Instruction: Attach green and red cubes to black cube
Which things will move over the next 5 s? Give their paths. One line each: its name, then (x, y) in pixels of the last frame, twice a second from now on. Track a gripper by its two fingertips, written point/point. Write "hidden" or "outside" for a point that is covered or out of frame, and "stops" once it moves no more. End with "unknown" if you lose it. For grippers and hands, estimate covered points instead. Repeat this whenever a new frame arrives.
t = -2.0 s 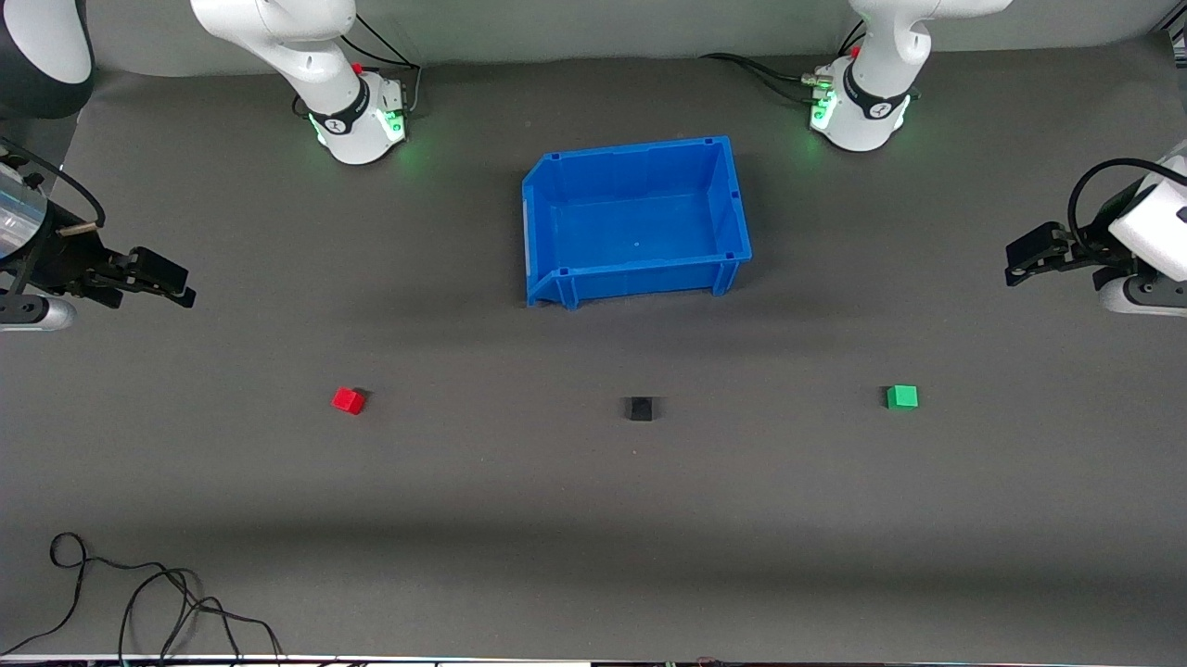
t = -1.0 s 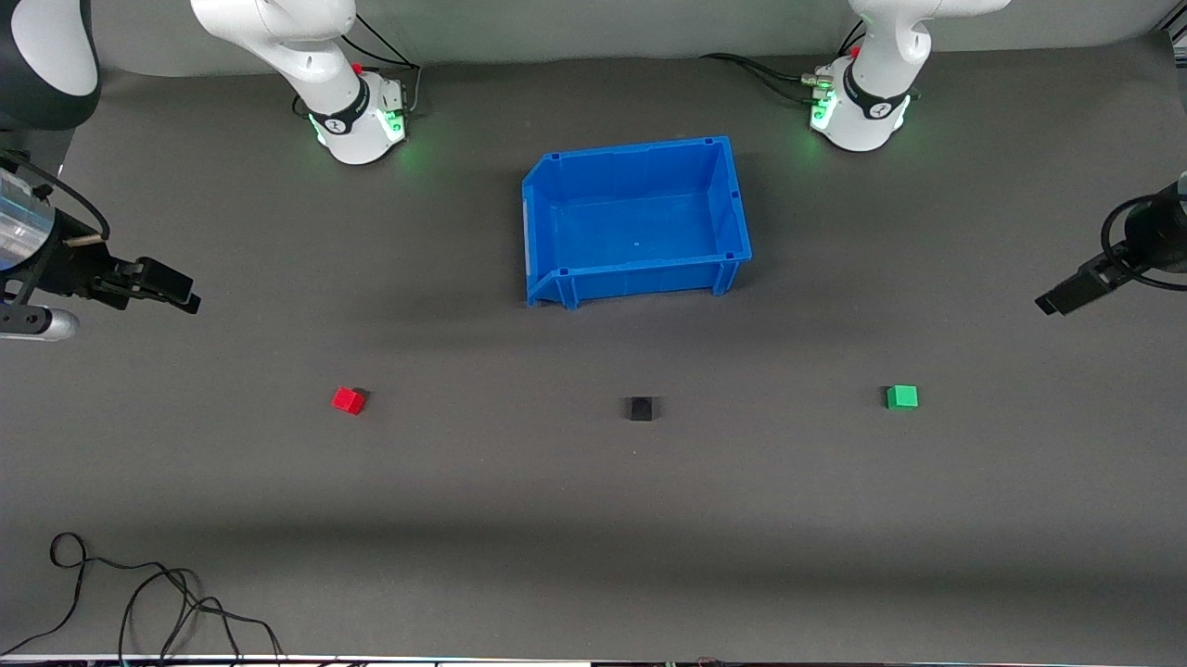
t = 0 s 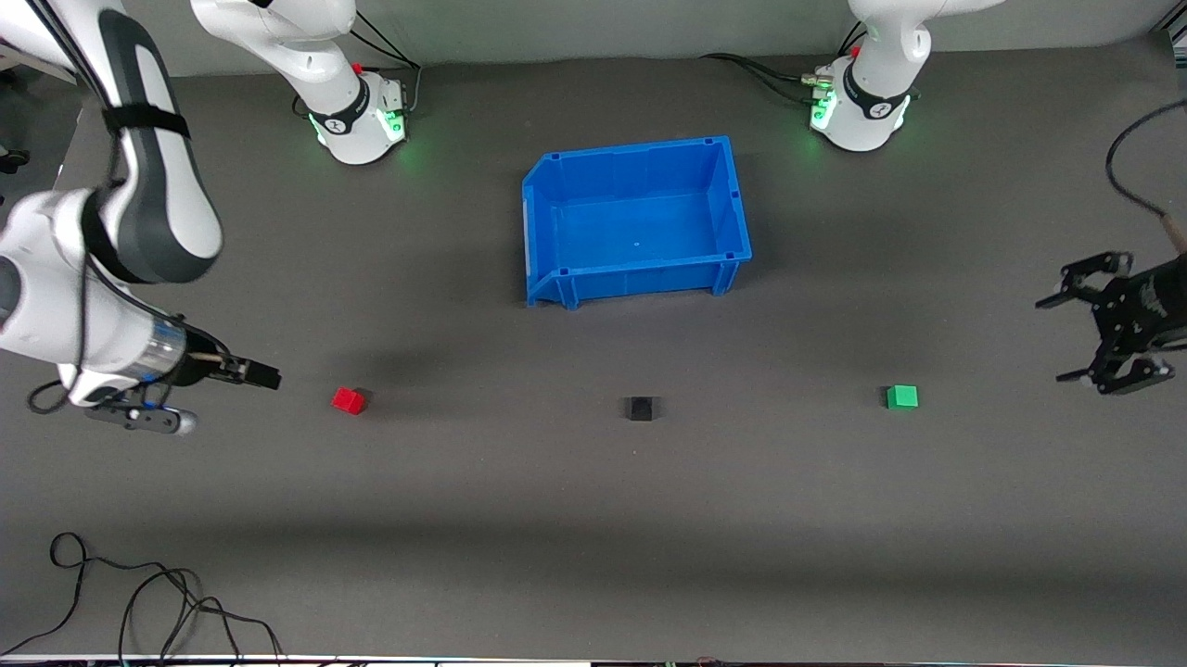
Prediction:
red cube: (349, 400) (349, 400) (349, 400) (349, 400) (349, 400) (349, 400) (383, 404) (430, 410) (482, 417) (543, 427) (580, 412)
green cube: (901, 396) (901, 396) (901, 396) (901, 396) (900, 394) (903, 402) (874, 415) (832, 427) (780, 432) (713, 423) (676, 412)
robot's left gripper: (1058, 378)/(1039, 310) (992, 407)/(974, 350) (934, 416)/(924, 366) (918, 414)/(910, 367) (909, 405)/(905, 379) (911, 411)/(908, 392) (904, 432)/(899, 411) (841, 445)/(835, 423) (784, 444)/(778, 423) (708, 431)/(704, 412) (677, 417)/(675, 398)
robot's right gripper: (225, 373)/(277, 383) (280, 399)/(326, 410) (308, 400)/(350, 416) (323, 400)/(362, 417) (328, 402)/(362, 417) (338, 407)/(357, 415) (340, 408)/(356, 416) (396, 412)/(410, 424) (487, 416)/(495, 433) (549, 422)/(551, 442) (574, 407)/(574, 426)

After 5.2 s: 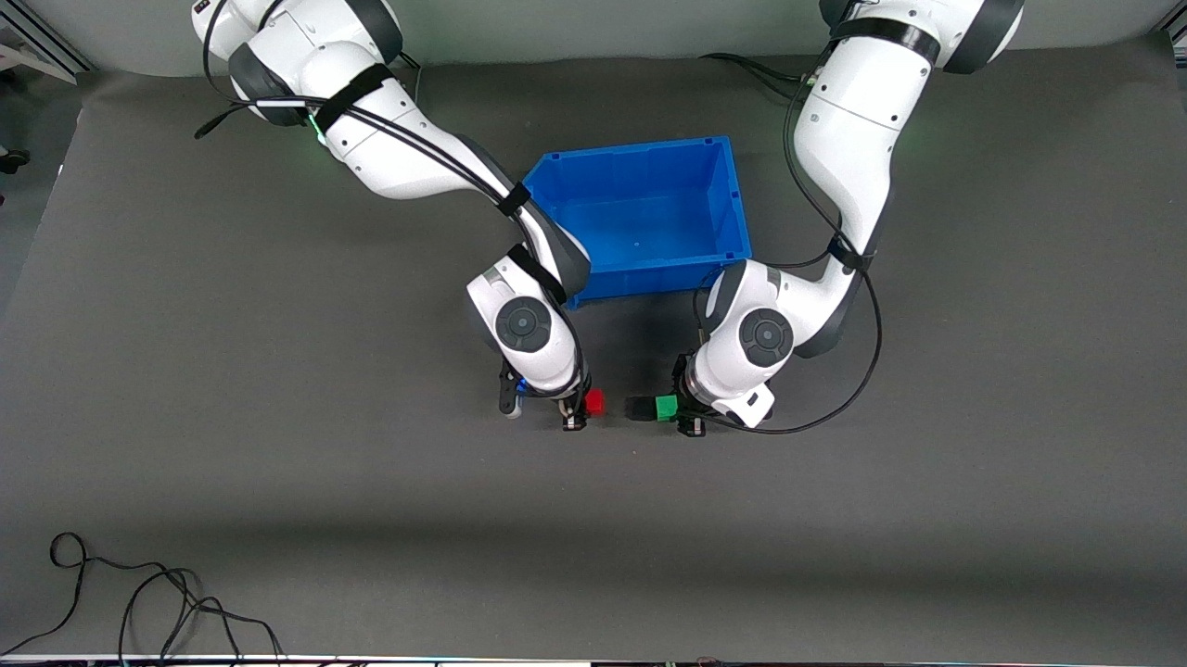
green cube: (666, 408) (653, 405) (636, 400) stops
black cube: (640, 408) (629, 406) (614, 403) stops
robot's left gripper: (673, 415)/(671, 396) (662, 412)/(660, 393) (639, 405)/(637, 387) (640, 410)/(637, 389) (671, 438)/(663, 391) (793, 463)/(793, 410) (918, 422)/(943, 371) (976, 344)/(1034, 322) (1015, 294)/(1086, 290) (1015, 279)/(1096, 280) (1015, 284)/(1095, 285)
robot's right gripper: (585, 395)/(585, 415) (581, 398)/(580, 417) (585, 400)/(584, 419) (585, 400)/(584, 419) (585, 400)/(584, 421) (590, 391)/(590, 441) (539, 342)/(552, 400) (352, 271)/(390, 328) (177, 240)/(241, 272) (145, 284)/(214, 294) (168, 291)/(234, 298)

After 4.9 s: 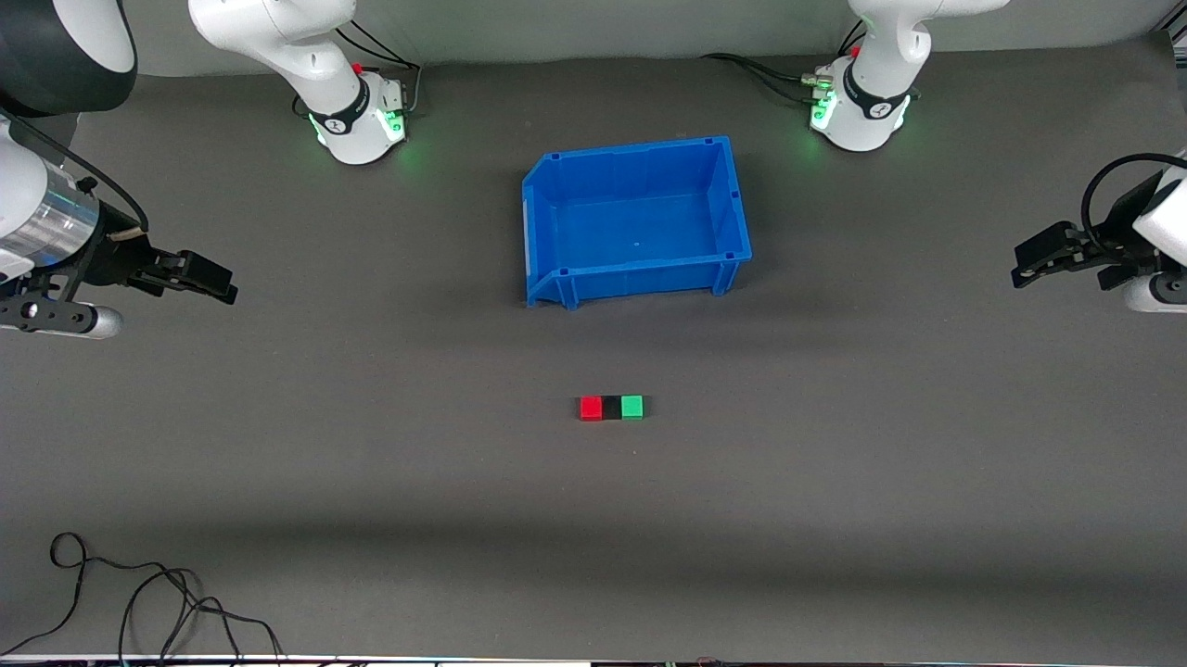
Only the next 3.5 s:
robot's right gripper: (167, 290)/(233, 297) (158, 296)/(224, 301) (155, 296)/(221, 302) (142, 297)/(207, 303) (145, 297)/(210, 300) stops

